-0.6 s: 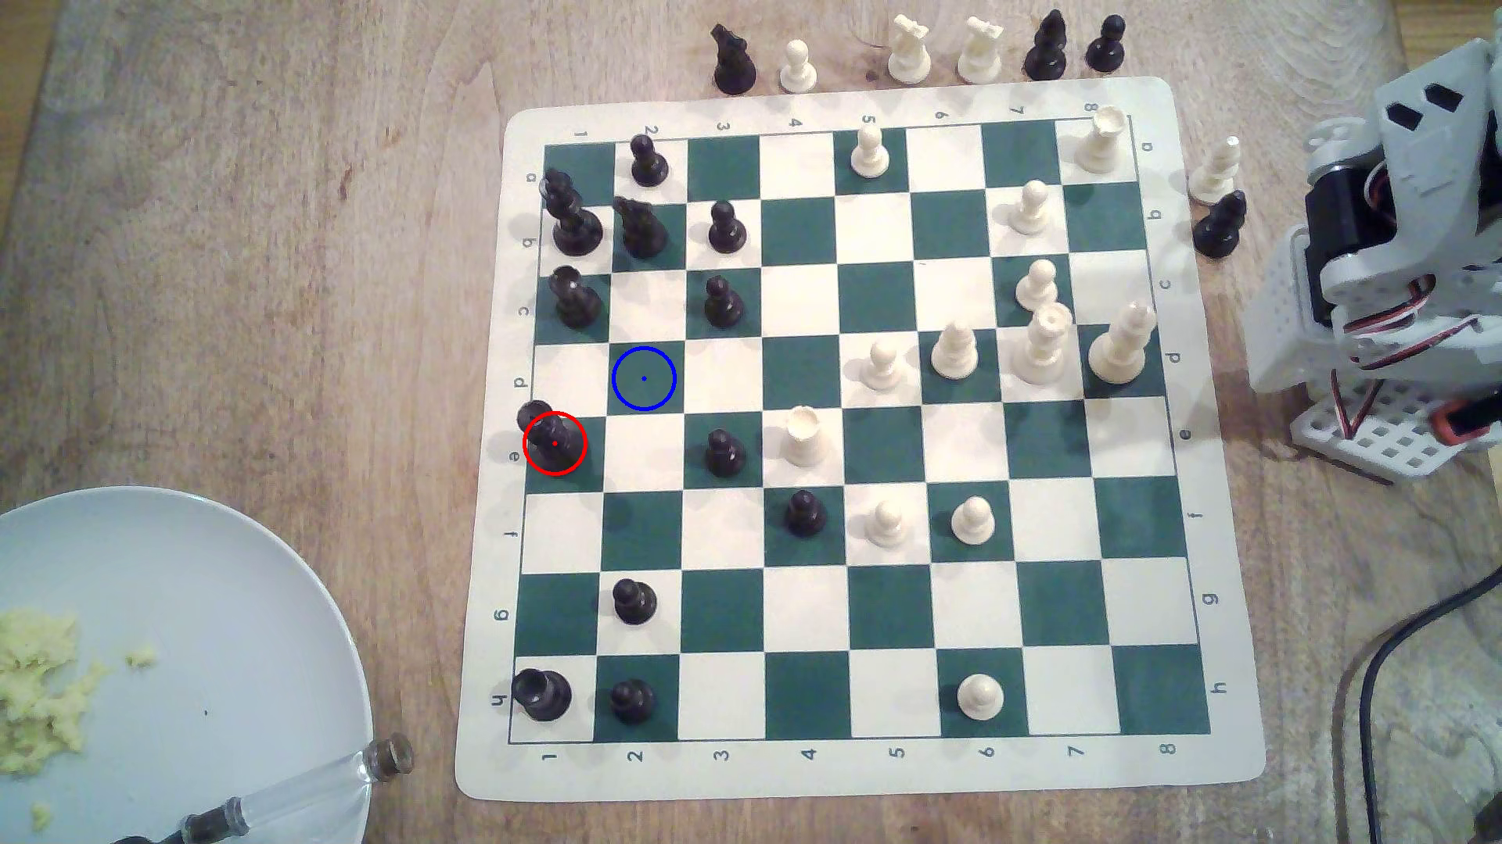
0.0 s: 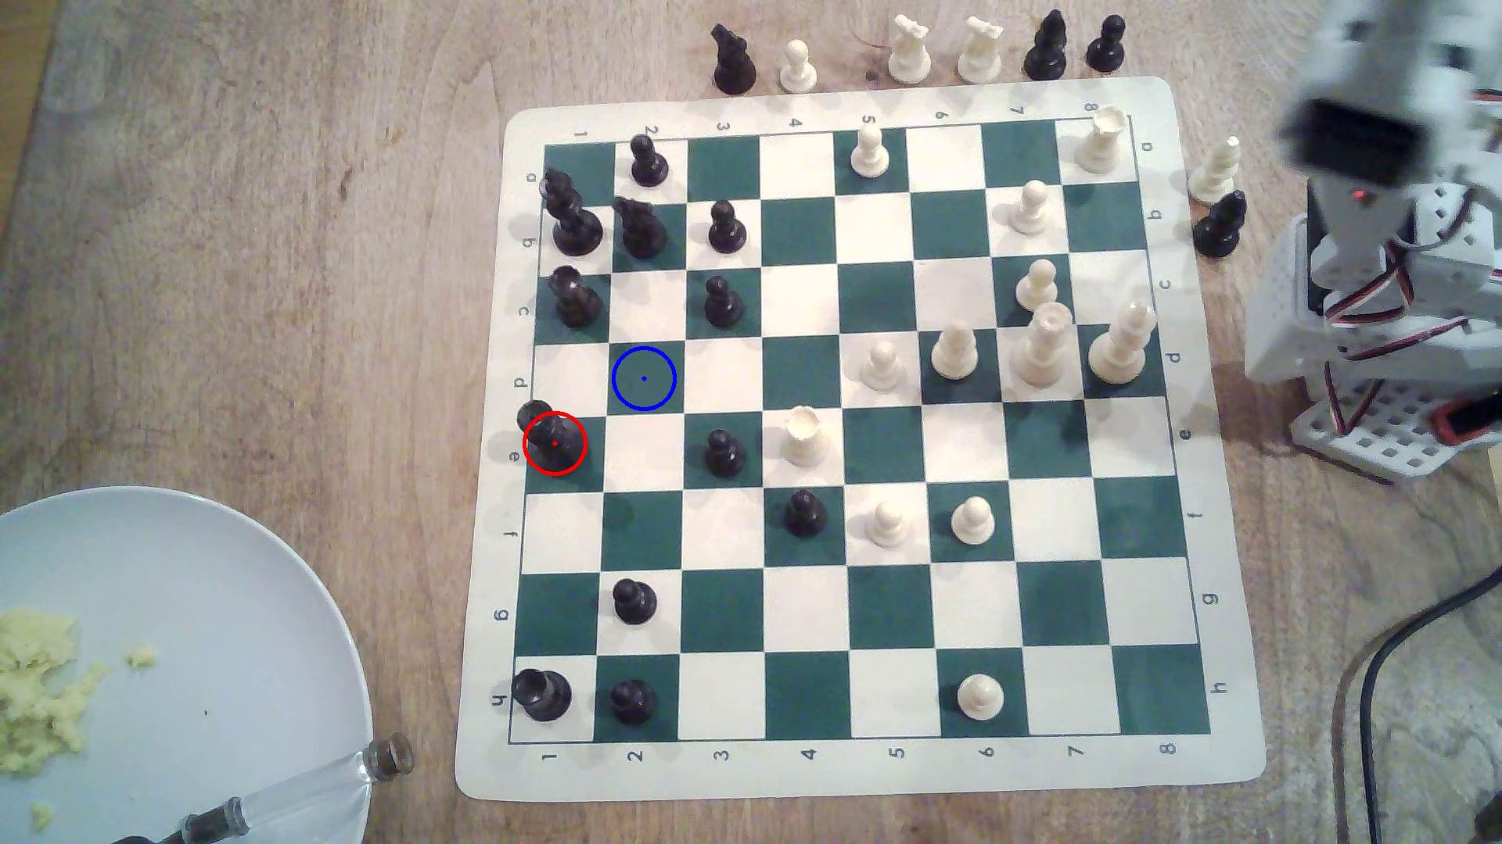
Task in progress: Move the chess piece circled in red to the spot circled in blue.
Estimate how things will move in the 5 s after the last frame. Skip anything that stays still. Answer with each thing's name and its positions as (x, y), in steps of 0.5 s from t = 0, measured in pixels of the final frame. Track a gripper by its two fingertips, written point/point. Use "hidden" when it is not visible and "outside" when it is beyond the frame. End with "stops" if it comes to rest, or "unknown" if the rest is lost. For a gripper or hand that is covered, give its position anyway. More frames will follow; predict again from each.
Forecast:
gripper: outside (937, 30)/(939, 20) (816, 224)/(816, 224) (665, 321)/(665, 321) (601, 360)/(601, 360) (578, 365)/(578, 364) (565, 377)/(564, 363) (535, 392)/(535, 374) (514, 435)/(514, 406) (505, 447)/(506, 417) (509, 466)/(509, 435)

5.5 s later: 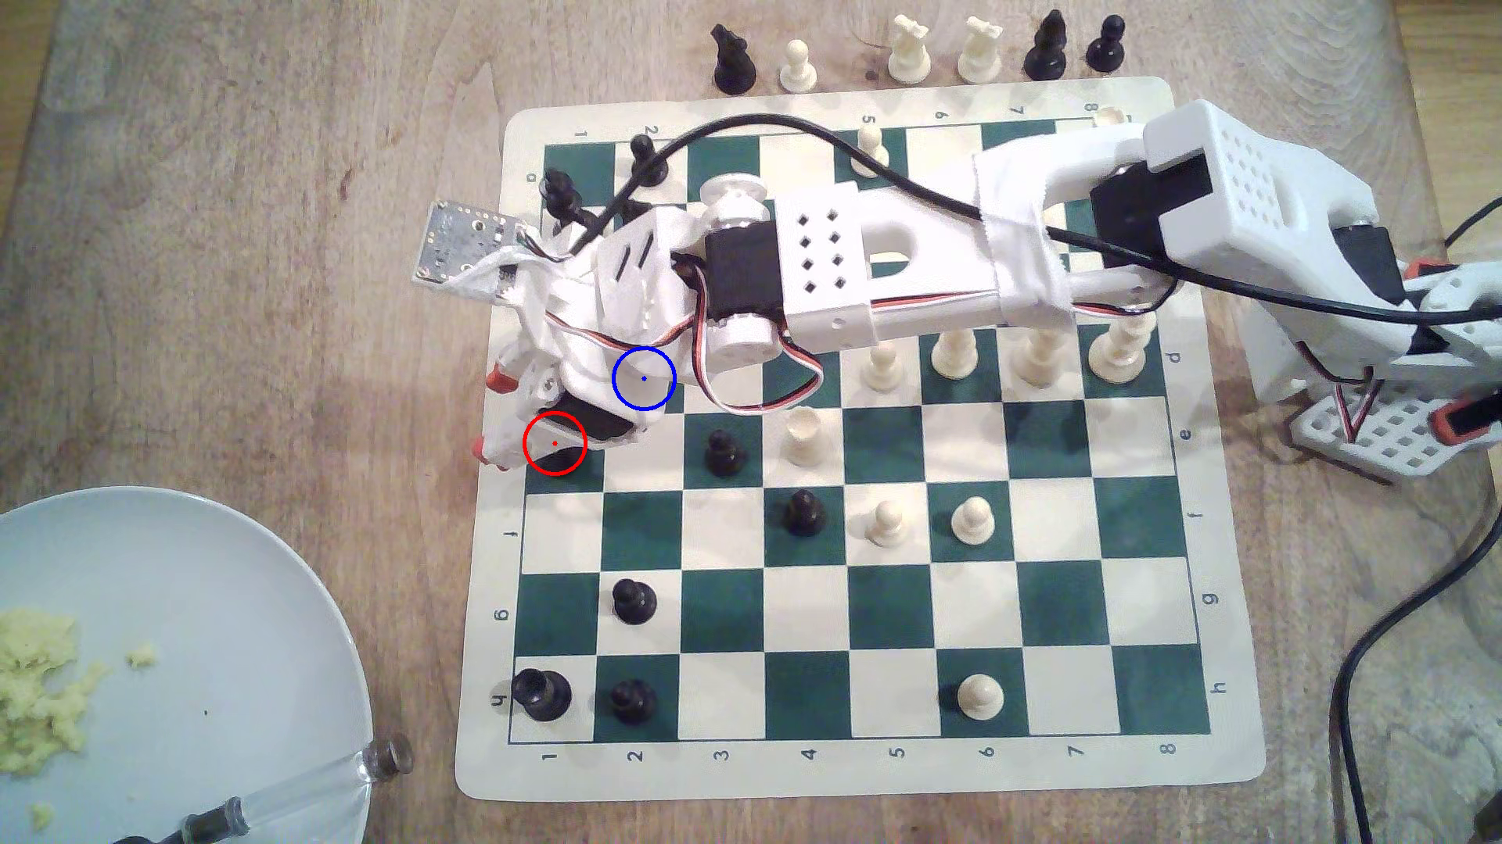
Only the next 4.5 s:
black chess piece: hidden hidden (552, 436) (551, 430) (550, 421) (578, 394) (627, 354) (623, 352) (641, 368) (643, 370)
gripper: (487, 435)/(488, 394) (492, 435)/(494, 386) (523, 460)/(523, 415) (523, 459)/(523, 427) (525, 459)/(525, 445) (576, 417)/(576, 403) (589, 353)/(590, 340) (597, 357)/(597, 343) (606, 370)/(607, 356) (608, 378)/(608, 349)

